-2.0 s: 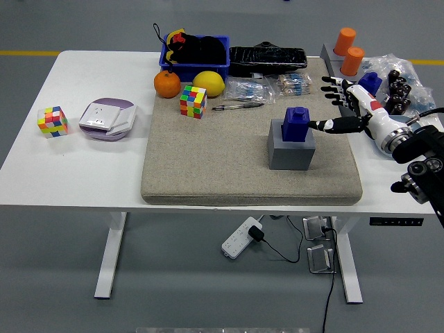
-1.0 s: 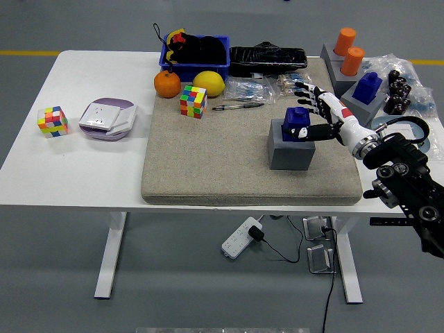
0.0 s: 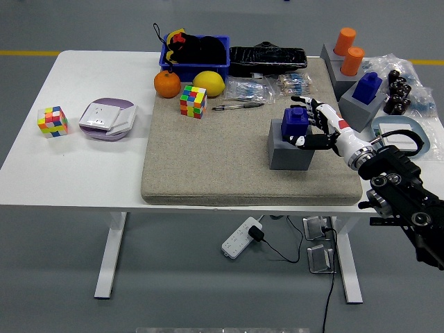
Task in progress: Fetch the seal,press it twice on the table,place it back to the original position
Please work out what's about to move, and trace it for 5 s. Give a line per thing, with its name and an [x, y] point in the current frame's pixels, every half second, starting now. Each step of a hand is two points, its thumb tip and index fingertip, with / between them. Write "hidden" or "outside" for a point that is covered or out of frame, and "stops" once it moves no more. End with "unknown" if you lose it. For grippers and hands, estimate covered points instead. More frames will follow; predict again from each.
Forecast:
blue seal: [295, 126] [295, 125] [296, 120] [312, 108] [354, 101] [352, 132] [335, 147] [333, 157] [334, 153] [332, 118] [311, 107]
white and black robot hand: [288, 139]/[292, 99] [292, 135]/[290, 104] [294, 128]/[292, 98] [310, 116]/[309, 85] [350, 110]/[352, 78] [348, 139]/[350, 110] [332, 154]/[334, 126] [330, 164]/[332, 137] [331, 159]/[333, 132] [330, 127]/[331, 96] [309, 117]/[308, 84]

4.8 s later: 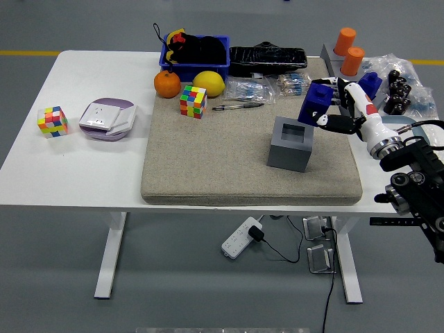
blue seal: [316, 104] [302, 113] [294, 121] [296, 123] [298, 122] [296, 123] stops
white and black robot hand: [314, 114]/[313, 81] [301, 122]/[298, 91] [292, 129]/[289, 99] [295, 131]/[291, 101] [297, 130]/[293, 100] [296, 131]/[292, 102] [293, 134]/[290, 105] [292, 135]/[288, 106] [281, 143]/[286, 103] [279, 143]/[285, 100] [281, 136]/[287, 91]

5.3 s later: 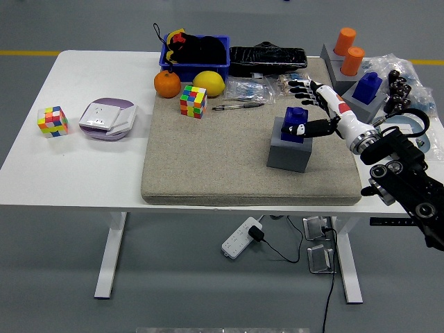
white and black robot hand: [282, 130]/[289, 83] [332, 116]/[343, 69] [394, 101]/[427, 59] [430, 83]/[443, 44] [434, 78]/[443, 40] [436, 80]/[443, 42] [437, 83]/[443, 44] [437, 85]/[443, 46] [434, 87]/[443, 48] stops

